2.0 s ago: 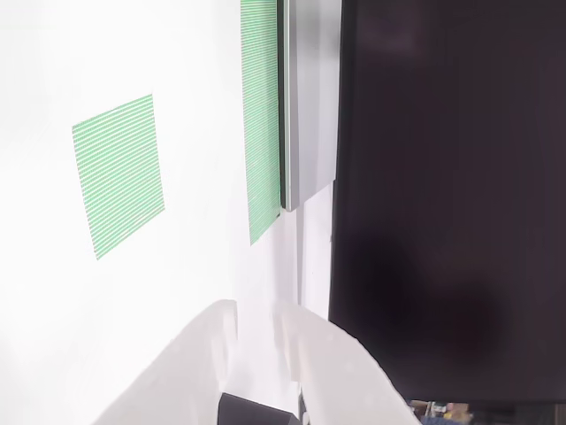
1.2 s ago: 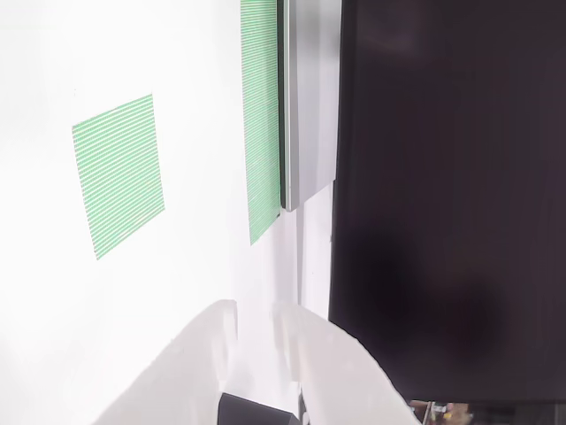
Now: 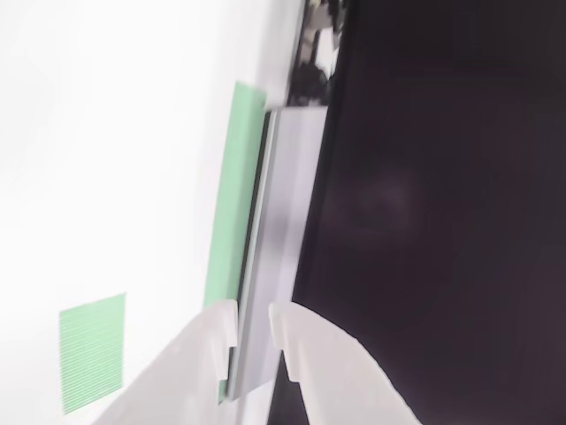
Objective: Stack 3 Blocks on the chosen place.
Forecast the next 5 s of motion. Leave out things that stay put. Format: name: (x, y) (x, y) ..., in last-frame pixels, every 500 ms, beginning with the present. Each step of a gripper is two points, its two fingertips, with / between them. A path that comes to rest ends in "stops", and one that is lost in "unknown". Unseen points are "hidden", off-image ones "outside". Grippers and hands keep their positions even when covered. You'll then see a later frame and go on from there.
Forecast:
black cube: hidden (62, 75) (218, 90) (329, 113) (399, 161) (405, 228) (416, 317) (364, 313) (348, 307) stops
black speckled cube: hidden hidden hidden hidden hidden hidden (40, 0) (20, 0) (18, 0) hidden hidden
white gripper: (233, 302)/(272, 304) (233, 301)/(272, 304) (233, 301)/(422, 295) (233, 301)/(525, 310) (233, 301)/(564, 330) (233, 301)/(564, 335) (233, 301)/(564, 335) (231, 300)/(509, 302) (230, 300)/(479, 297) stops

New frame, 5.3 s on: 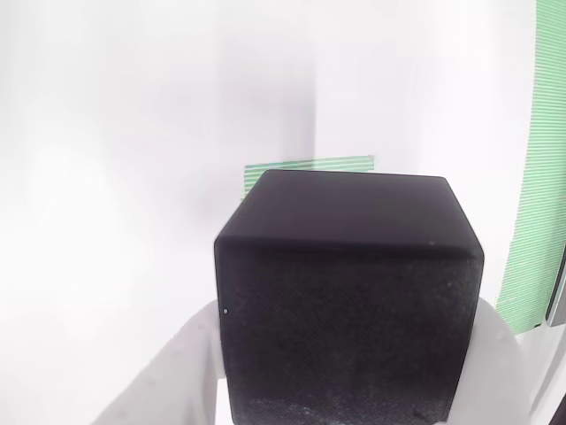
black cube: (348, 303) (348, 303) (348, 303) (359, 293) (350, 274) (206, 327) hidden hidden hidden hidden hidden
black speckled cube: hidden hidden hidden hidden hidden hidden hidden (255, 58) (393, 153) (356, 235) (345, 258)
white gripper: (230, 300)/(476, 297) (230, 300)/(476, 297) (230, 300)/(476, 297) (232, 301)/(501, 301) (233, 301)/(527, 305) (233, 301)/(527, 305) (233, 301)/(527, 305) (233, 300)/(527, 305) (233, 299)/(527, 305) (232, 299)/(527, 305) (228, 299)/(483, 297)

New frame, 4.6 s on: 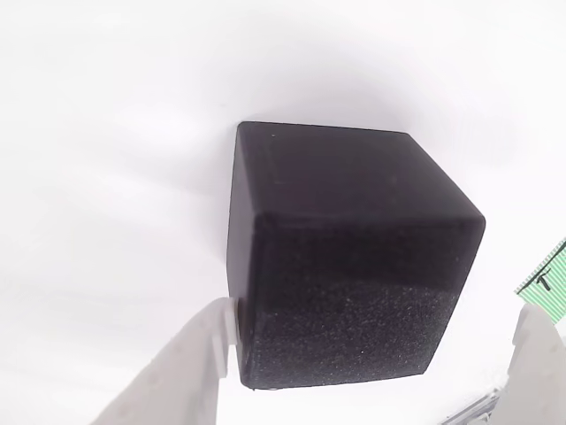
black cube: hidden hidden hidden hidden hidden hidden (204, 122) (297, 109) (331, 124) (321, 118) (316, 110)
black speckled cube: (348, 251) (344, 259) (344, 256) (345, 255) (346, 255) (346, 255) (346, 255) (346, 255) (346, 255) (346, 254) (346, 235)
black cube with seam: hidden hidden hidden hidden hidden hidden hidden (27, 305) (17, 325) (8, 326) (6, 326)
white gripper: (232, 299)/(527, 305) (227, 298)/(471, 296) (227, 298)/(470, 296) (227, 298)/(469, 295) (227, 298)/(468, 295) (227, 298)/(468, 295) (227, 298)/(468, 295) (227, 298)/(468, 295) (227, 298)/(468, 295) (227, 298)/(468, 295) (232, 299)/(486, 298)

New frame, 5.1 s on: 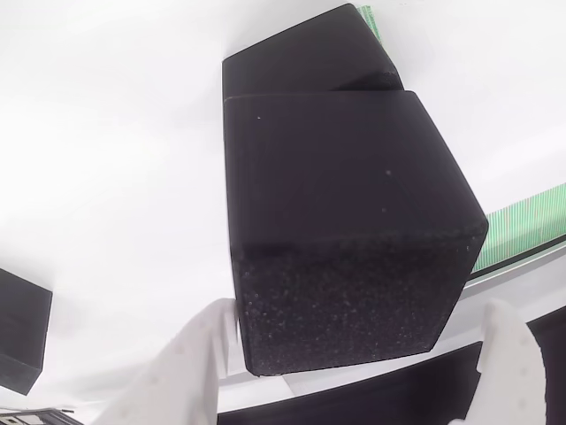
black cube: (315, 109) (342, 76) (407, 0) hidden hidden hidden hidden hidden hidden hidden hidden
black speckled cube: (346, 230) (380, 177) (461, 62) hidden hidden hidden hidden hidden hidden hidden (495, 0)
black cube with seam: (5, 327) (47, 299) (156, 246) (345, 261) (354, 250) (363, 240) (342, 239) (350, 315) (343, 304) (343, 317) (348, 254)
white gripper: (233, 299)/(491, 299) (233, 300)/(500, 300) (233, 300)/(500, 299) (233, 299)/(501, 299) (233, 299)/(500, 299) (233, 299)/(500, 299) (233, 299)/(500, 299) (233, 299)/(500, 299) (229, 299)/(466, 297) stops

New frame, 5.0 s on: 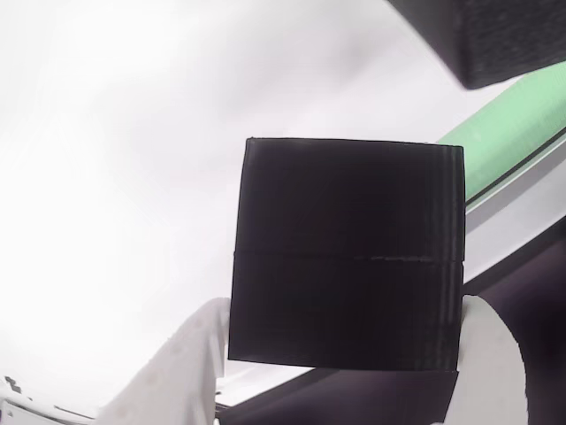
black cube: hidden hidden hidden hidden hidden (296, 22) (292, 33) (286, 51) (280, 69) (264, 68) (247, 62)
black speckled cube: (495, 0) (371, 30) (248, 60) (289, 71) (335, 84) (329, 101) (307, 116) (300, 130) (292, 143) (274, 134) (252, 118)
black cube with seam: (348, 254) (348, 254) (348, 254) (348, 254) (346, 268) (345, 276) (345, 280) (344, 289) (343, 298) (327, 275) (306, 244)
white gripper: (228, 299)/(466, 296) (228, 299)/(466, 296) (228, 298)/(466, 296) (228, 298)/(466, 296) (229, 298)/(466, 296) (229, 298)/(465, 297) (229, 298)/(465, 297) (230, 298)/(465, 297) (231, 298)/(465, 297) (232, 298)/(422, 297) (232, 299)/(367, 297)

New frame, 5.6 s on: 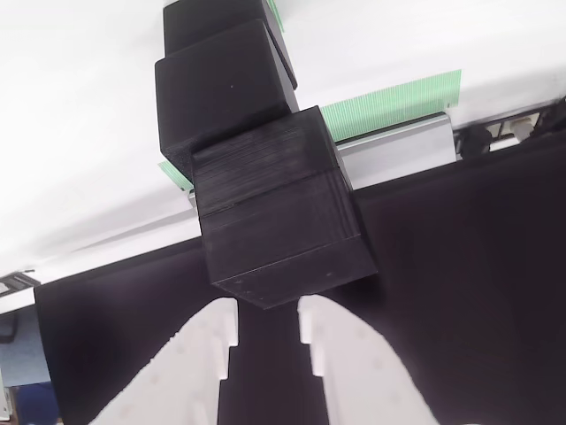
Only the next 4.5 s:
black cube: (225, 55) (157, 109) (88, 164) (153, 165) (218, 166) (231, 166) stops
black speckled cube: (226, 100) (195, 149) (163, 198) (245, 201) (327, 203) (343, 204) stops
black cube with seam: (281, 207) (298, 197) (315, 188) (412, 189) (509, 190) (529, 190) stops
white gripper: (233, 299)/(302, 297) (233, 300)/(289, 300) (233, 301)/(276, 303) stops

